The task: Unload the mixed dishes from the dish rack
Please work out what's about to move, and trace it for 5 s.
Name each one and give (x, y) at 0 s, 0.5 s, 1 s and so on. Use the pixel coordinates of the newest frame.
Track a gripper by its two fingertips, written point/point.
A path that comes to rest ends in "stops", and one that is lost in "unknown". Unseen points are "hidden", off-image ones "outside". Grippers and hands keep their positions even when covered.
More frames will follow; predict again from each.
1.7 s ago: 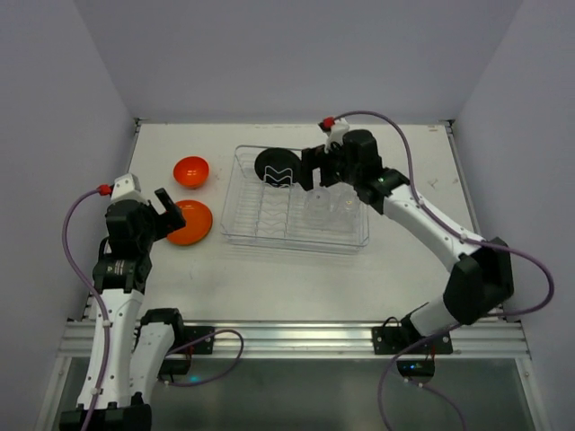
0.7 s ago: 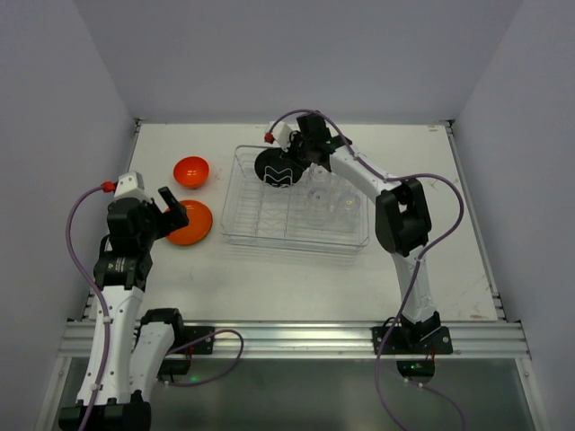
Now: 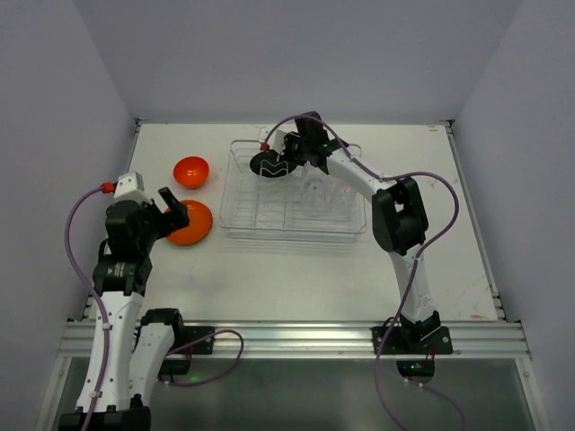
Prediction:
black plate: (273, 163) (273, 153) (274, 145) (277, 163) (277, 209) (261, 221) (217, 207) (184, 208) (183, 221) (186, 221) (188, 219)
robot's left gripper: (154, 218)/(185, 206) (154, 217)/(185, 206) (153, 216)/(184, 205) (200, 195)/(221, 200) (234, 202)/(251, 213) (241, 211)/(242, 211) (212, 199)/(213, 199) (152, 217)/(152, 216) (164, 219)/(165, 218) (164, 227)/(187, 209) (150, 221)/(176, 201)
robot's right gripper: (287, 152)/(288, 151) (287, 148)/(287, 146) (290, 128)/(291, 127) (299, 174)/(299, 173) (299, 212)/(300, 212) (277, 230)/(278, 229) (289, 217)/(303, 216) (333, 224)/(356, 219) (335, 232)/(359, 225) (334, 234)/(358, 227) (340, 225)/(367, 226)

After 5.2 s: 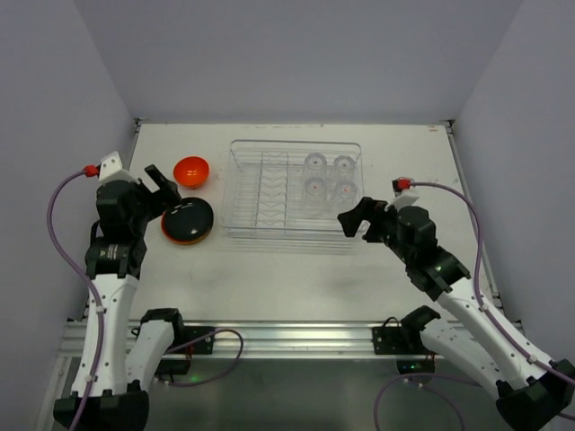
clear glass tumbler: (314, 195) (314, 195) (314, 195) (314, 195) (314, 194) (313, 192) (307, 212) (301, 236) (294, 226) (263, 235) (228, 260)
robot's left gripper: (144, 200)/(174, 185) (158, 217)/(189, 207) (164, 215)/(195, 207) (176, 215)/(206, 210) (180, 216)/(211, 212) (178, 215)/(210, 212) (254, 218)/(262, 230) (289, 241)/(286, 256) (296, 250)/(296, 250) (269, 235)/(269, 235) (240, 269)/(240, 269)
robot's right gripper: (340, 216)/(367, 217) (313, 173)/(343, 177) (301, 180)/(330, 173) (302, 194)/(328, 185) (305, 194)/(326, 188) (304, 192)/(326, 186) (311, 222)/(323, 210) (310, 248)/(311, 229) (311, 247)/(314, 225) (349, 220)/(374, 210) (344, 227)/(373, 219)

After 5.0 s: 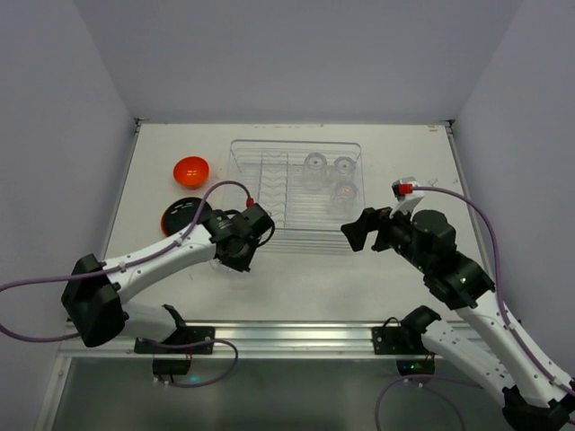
clear glass tumbler: (343, 198) (343, 198) (343, 198) (343, 198) (343, 198) (343, 198) (343, 198) (337, 191) (316, 206) (314, 221) (307, 234)
robot's left gripper: (239, 268)/(240, 268) (240, 279)/(240, 279) (231, 262)/(259, 276) (213, 211)/(249, 216) (173, 215)/(209, 212) (176, 220)/(210, 217) (175, 219)/(210, 216) (175, 219)/(209, 216) (253, 202)/(269, 215) (302, 226)/(301, 233) (303, 223)/(303, 223)
robot's right gripper: (344, 227)/(373, 219) (345, 227)/(374, 219) (344, 228)/(372, 220) (325, 214)/(355, 212) (330, 178)/(361, 179) (332, 188)/(360, 189) (333, 187)/(354, 190) (331, 183)/(353, 185) (317, 200)/(329, 191) (322, 233)/(323, 213) (327, 232)/(334, 207)

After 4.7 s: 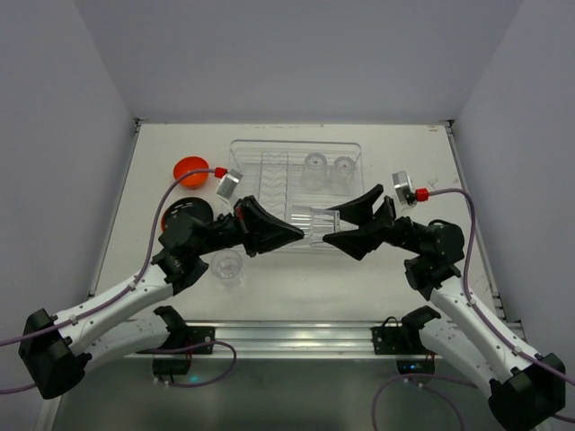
clear glass tumbler: (314, 224) (303, 239) (291, 253) (280, 267) stops
clear glass tumbler: (314, 171) (314, 171) (314, 171) (314, 171) (314, 171) (314, 171) (314, 171) (314, 171) (314, 171) (317, 191) (319, 213)
robot's left gripper: (302, 232)/(302, 232) (295, 215)/(295, 215) (290, 274)/(290, 274) (290, 279)/(290, 279) (279, 254)/(302, 278) (204, 184)/(239, 183) (166, 216)/(200, 208) (170, 215)/(204, 209) (172, 214)/(206, 208) (197, 205)/(228, 205) (296, 231)/(293, 255)
robot's right gripper: (325, 237)/(324, 215) (346, 204)/(366, 195) (354, 213)/(382, 214) (353, 216)/(382, 215) (353, 213)/(381, 212) (342, 181)/(373, 181) (310, 152)/(338, 151) (305, 161)/(331, 158) (303, 166)/(323, 162) (305, 169)/(325, 165) (329, 220)/(337, 199)

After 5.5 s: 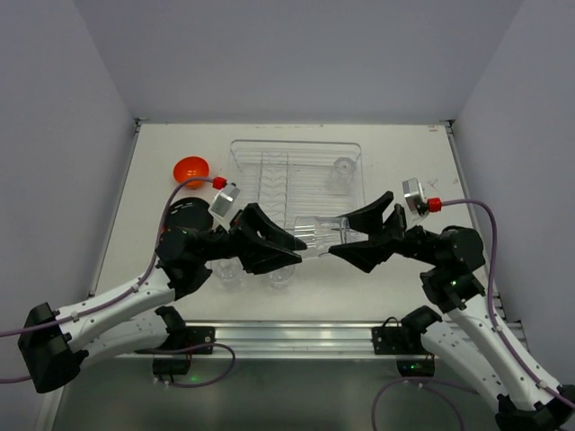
clear glass tumbler: (322, 235) (334, 233) (331, 226) (336, 264) (330, 268) stops
robot's left gripper: (305, 246)/(301, 257) (313, 248)/(313, 249) (327, 228)/(328, 228) (337, 279)/(337, 279) (336, 282)/(336, 282) (332, 268)/(340, 283) (335, 237)/(357, 266) (198, 177)/(233, 174) (178, 216)/(212, 212) (184, 217)/(217, 215) (186, 216)/(219, 215)
robot's right gripper: (331, 247)/(332, 223) (336, 255)/(336, 224) (374, 221)/(398, 210) (407, 222)/(439, 222) (406, 225)/(439, 225) (405, 226)/(439, 226) (408, 213)/(443, 217) (354, 166)/(387, 170) (328, 153)/(358, 152) (330, 165)/(356, 162) (332, 169)/(351, 167)

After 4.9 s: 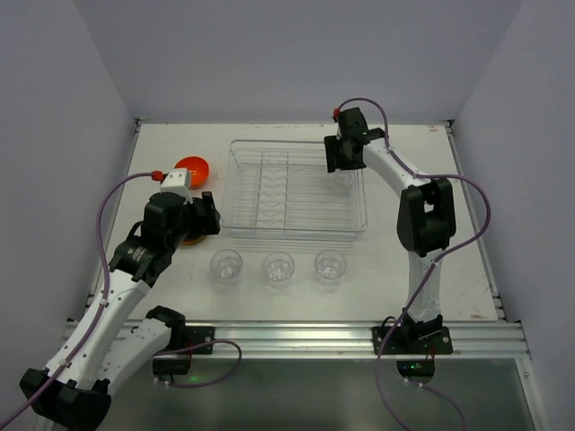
clear glass tumbler: (342, 174) (335, 175) (321, 183) (318, 221) (334, 231) (365, 231) hidden hidden hidden hidden (379, 273)
robot's left gripper: (186, 217)/(218, 215) (187, 216)/(220, 214) (227, 208)/(251, 216) (299, 228)/(303, 246) (320, 245)/(320, 245) (356, 231)/(356, 232) (389, 260)/(389, 261) (379, 287)/(379, 287) (379, 284)/(381, 293) (378, 267)/(384, 288) (386, 254)/(397, 287)
robot's right gripper: (333, 169)/(351, 167) (331, 170)/(350, 168) (321, 185)/(334, 181) (326, 229)/(327, 215) (333, 250)/(333, 225) (396, 216)/(424, 216) (481, 255)/(515, 264) (475, 263)/(511, 271) (464, 265)/(501, 271) (457, 266)/(493, 270) (447, 264)/(483, 266)

